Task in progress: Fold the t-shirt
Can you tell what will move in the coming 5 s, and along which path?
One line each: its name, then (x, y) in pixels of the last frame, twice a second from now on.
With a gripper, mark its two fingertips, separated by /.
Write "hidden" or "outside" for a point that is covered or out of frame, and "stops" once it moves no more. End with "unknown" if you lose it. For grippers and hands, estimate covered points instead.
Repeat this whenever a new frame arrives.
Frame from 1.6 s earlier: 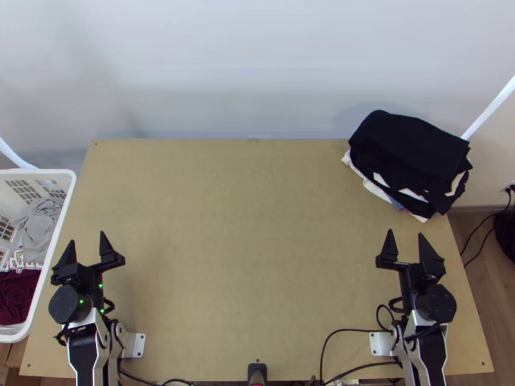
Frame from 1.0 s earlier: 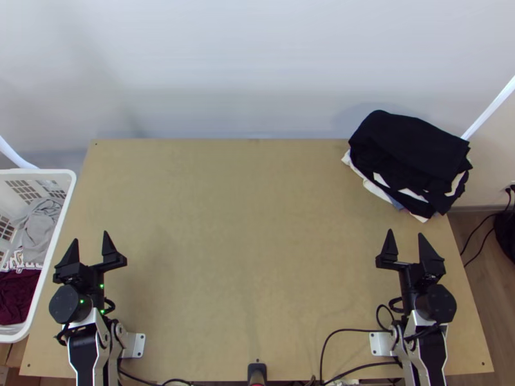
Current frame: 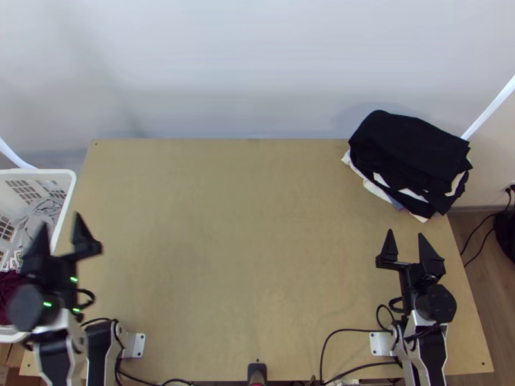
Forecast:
grey t-shirt: (35, 231) (35, 231) (35, 231) (35, 231) (35, 231) (35, 231) (31, 225) (24, 204) (19, 179) (153, 191) (183, 217)
robot's left gripper: (62, 212)/(62, 212) outside outside (1, 211)/(1, 211) (24, 212)/(24, 212) (41, 217)/(41, 217) (4, 202)/(4, 202) outside outside (127, 148)/(127, 148) (213, 206)/(213, 206)

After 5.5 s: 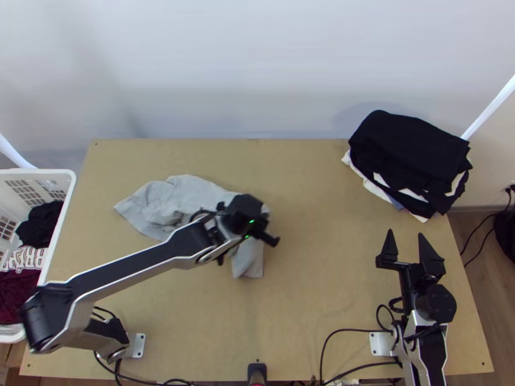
grey t-shirt: (197, 217) (207, 219) stops
robot's left gripper: (270, 213)/(270, 213) (256, 183)/(256, 183) (175, 205)/(175, 205) (172, 214)/(172, 214) (196, 195)/(196, 195) (241, 171)/(241, 171) (272, 173)/(272, 173) (210, 170)/(210, 170) (220, 184)/(220, 184) (224, 190)/(224, 190) (222, 194)/(222, 194)

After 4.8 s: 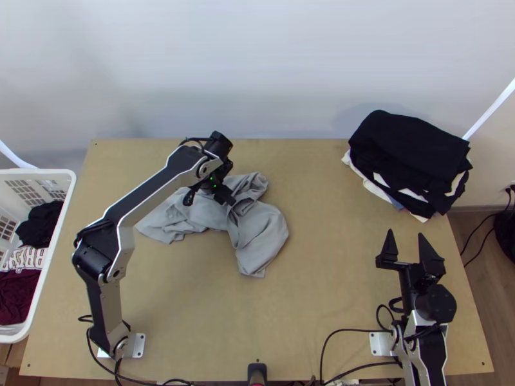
robot's left gripper: (219, 192)/(219, 192) (223, 185)/(223, 185) (205, 136)/(205, 136) (215, 146)/(215, 146) (176, 121)/(176, 121) (121, 150)/(121, 150) (98, 181)/(98, 181) (116, 189)/(116, 189) (114, 187)/(114, 187) stops
robot's right gripper: (406, 230)/(406, 230) (406, 230)/(406, 230) (406, 230)/(406, 230) (406, 230)/(406, 230) (406, 230)/(406, 230) (406, 230)/(406, 230) (400, 230)/(400, 230) (373, 204)/(373, 204) (302, 146)/(302, 146) (263, 151)/(263, 151) (248, 158)/(248, 158)

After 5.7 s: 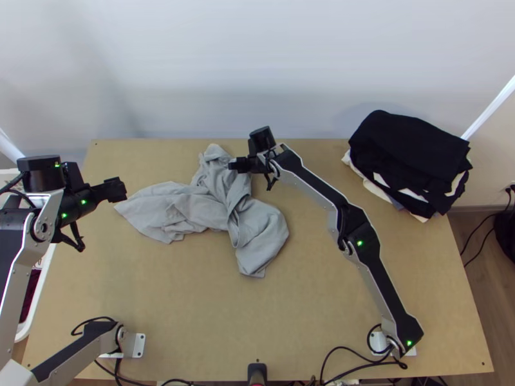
grey t-shirt: (211, 211) (213, 211) (215, 212) (218, 212) (221, 212) (223, 212) (229, 208) (241, 197) (247, 202) (249, 216) (252, 230)
robot's left gripper: (111, 186)/(111, 186) (114, 186)/(114, 186) (141, 184)/(141, 184) (167, 199)/(167, 199) (167, 223)/(167, 223) (173, 223)/(173, 223) (171, 208)/(171, 208) (141, 164)/(141, 164) (147, 205)/(147, 205) (173, 293)/(173, 293) (177, 282)/(177, 282)
robot's right gripper: (239, 162)/(239, 162) (254, 173)/(254, 173) (277, 165)/(277, 165) (292, 167)/(292, 167) (292, 168)/(292, 168) (294, 167)/(294, 167) (301, 168)/(301, 168) (333, 146)/(333, 146) (356, 136)/(356, 136) (357, 137)/(357, 137) (352, 139)/(352, 139)

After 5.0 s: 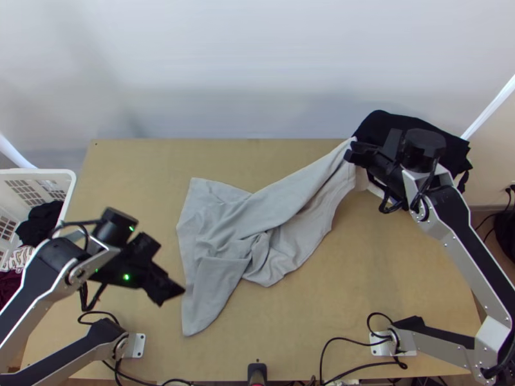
grey t-shirt: (252, 230) (252, 230) (251, 230) (250, 230) (250, 231) (248, 221) (245, 204) (241, 187) (254, 128) (262, 150) (257, 231)
robot's left gripper: (177, 282)/(177, 282) (177, 206)/(177, 206) (184, 186)/(184, 186) (187, 180)/(187, 180) (192, 178)/(192, 178) (201, 186)/(201, 186) (175, 152)/(175, 152) (115, 101)/(146, 95) (50, 66)/(89, 55) outside outside
robot's right gripper: (352, 139)/(352, 139) (341, 140)/(341, 140) (336, 140)/(336, 140) (331, 139)/(331, 139) (329, 138)/(329, 138) (328, 138)/(328, 138) (328, 138)/(328, 138) (366, 96)/(366, 96) (442, 35)/(442, 35) outside outside

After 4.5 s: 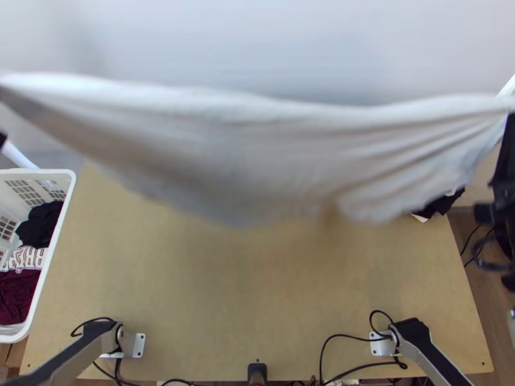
grey t-shirt: (262, 150) (257, 231) (257, 233) (257, 275) (258, 297) (257, 272) (246, 256) (242, 237) (239, 222) stops
robot's left gripper: outside outside outside outside outside (89, 198)/(89, 198) (105, 174)/(132, 165) (122, 150)/(126, 148) (122, 142)/(144, 132) (138, 134)/(138, 134) (119, 112)/(119, 112)
robot's right gripper: outside outside outside outside outside (390, 173)/(390, 173) (338, 156)/(338, 156) (326, 131)/(326, 131) (322, 127)/(322, 127) (314, 121)/(314, 121) (330, 127)/(330, 127)

